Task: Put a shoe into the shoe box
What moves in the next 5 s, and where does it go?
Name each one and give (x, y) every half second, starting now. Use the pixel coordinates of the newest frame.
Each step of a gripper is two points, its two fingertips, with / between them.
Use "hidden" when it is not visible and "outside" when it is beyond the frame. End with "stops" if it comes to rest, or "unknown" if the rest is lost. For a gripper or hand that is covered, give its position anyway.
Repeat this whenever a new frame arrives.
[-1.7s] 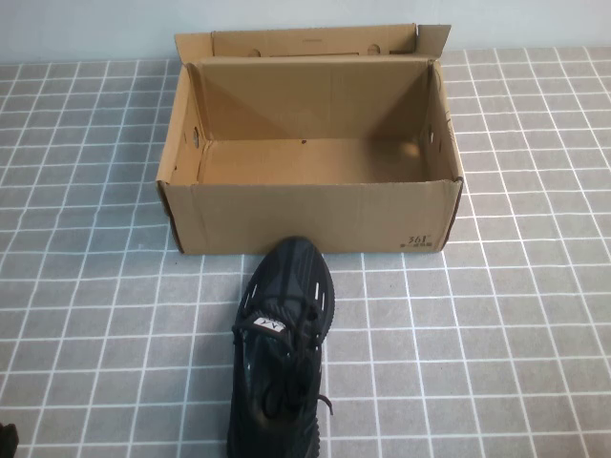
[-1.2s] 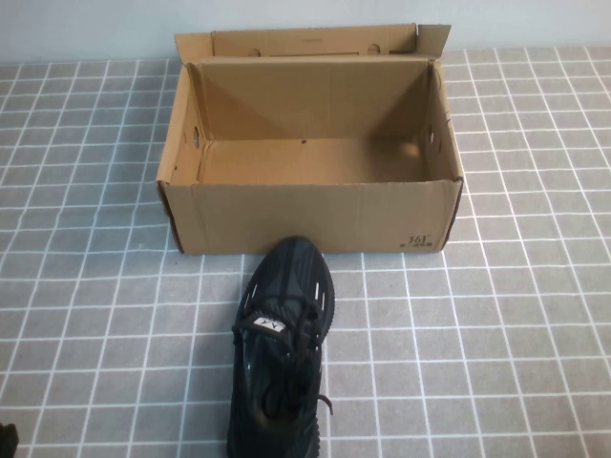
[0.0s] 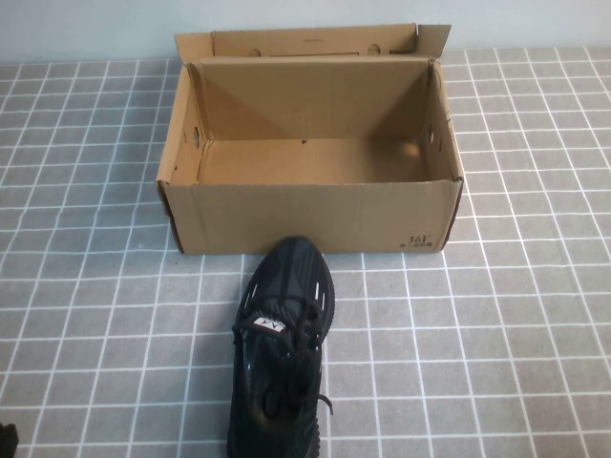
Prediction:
black sneaker: (280, 353) (280, 353) (280, 353) (280, 353) (280, 353) (280, 353) (282, 354) (296, 360) (310, 365) (323, 303) (358, 225)
robot's right gripper: outside outside (594, 242)/(594, 242) (382, 326)/(382, 326) (268, 378)/(285, 341) (249, 341)/(261, 301) (254, 336)/(264, 296) (270, 337)/(277, 301) (286, 333)/(286, 330) (326, 252)/(326, 250) (353, 112)/(354, 110)

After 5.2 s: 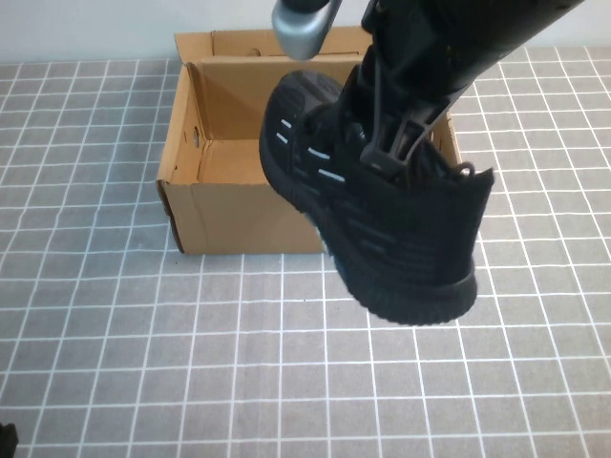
black sneaker: (377, 202) (369, 195) (360, 188) (345, 166) (324, 127) (328, 121) (331, 120) (331, 120) (323, 116) (318, 117) (316, 118)
robot's left gripper: (9, 434)/(9, 434) outside (3, 339)/(3, 339) (81, 209)/(81, 209) (240, 150)/(240, 150) (312, 125)/(356, 167) (338, 112)/(388, 149) (331, 98)/(382, 132) (324, 92)/(360, 115) (315, 87)/(356, 113) (274, 83)/(315, 104)
robot's right gripper: (365, 104)/(366, 102) (364, 98)/(365, 96) (366, 96)/(367, 94) (355, 88)/(356, 87) (335, 45)/(337, 44) (339, 49)/(340, 48) (336, 50)/(337, 50) (335, 50)/(337, 50) (337, 49)/(339, 48) (336, 49)/(338, 48) (332, 51)/(334, 50)

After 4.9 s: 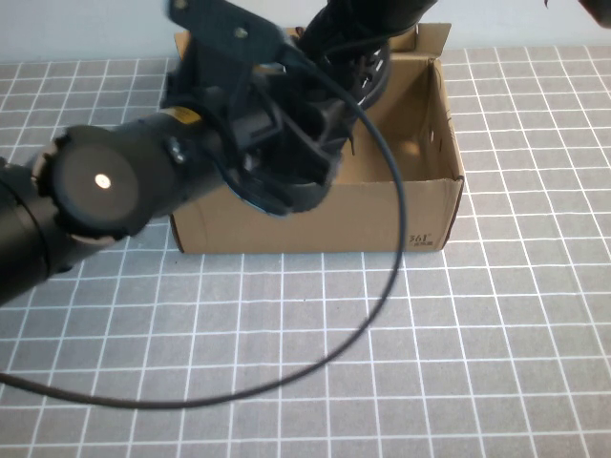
black sneaker: (313, 119) (327, 114) (336, 110) (346, 126) (351, 156) (320, 141) (318, 89) (299, 105) (317, 135) stops
cardboard shoe box: (310, 144) (310, 144) (310, 144) (310, 144) (311, 145) (311, 148) (311, 148) (311, 146) (323, 138) stops
robot's left gripper: (282, 84)/(322, 106) (281, 100)/(319, 120) (295, 112)/(307, 118) (299, 114)/(302, 116) (307, 133)/(309, 134) (277, 110)/(278, 112) (270, 52)/(272, 53) (263, 69)/(264, 70) (277, 101)/(278, 102) (276, 109)/(277, 109) (271, 96)/(290, 112)
robot's right gripper: (335, 50)/(336, 49) (331, 53)/(332, 52) (332, 56)/(333, 55) (328, 58)/(332, 56) (313, 38)/(339, 23) outside (532, 80)/(532, 80) outside outside outside outside

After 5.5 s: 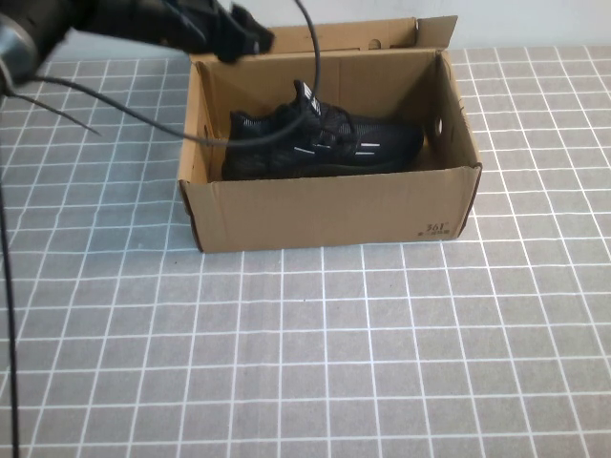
robot's left gripper: (245, 32)/(261, 39) outside outside outside (15, 376)/(15, 376) (56, 401)/(56, 401) (56, 401)/(56, 401) (56, 401)/(56, 401) (56, 401)/(56, 401) (56, 401)/(56, 401) outside

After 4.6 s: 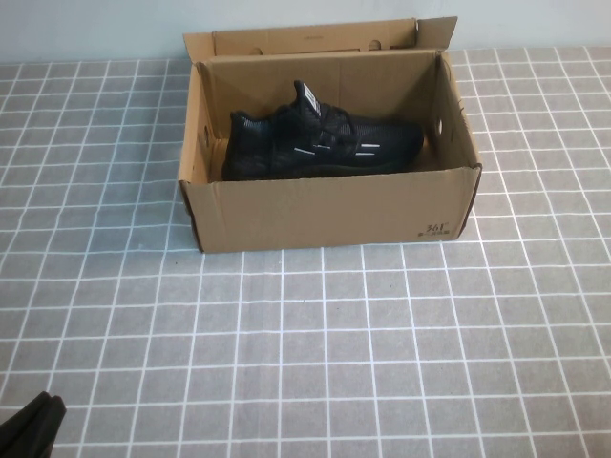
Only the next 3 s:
robot's left gripper: (56, 401)/(56, 401) (5, 393)/(5, 393) (25, 434)/(25, 434) stops

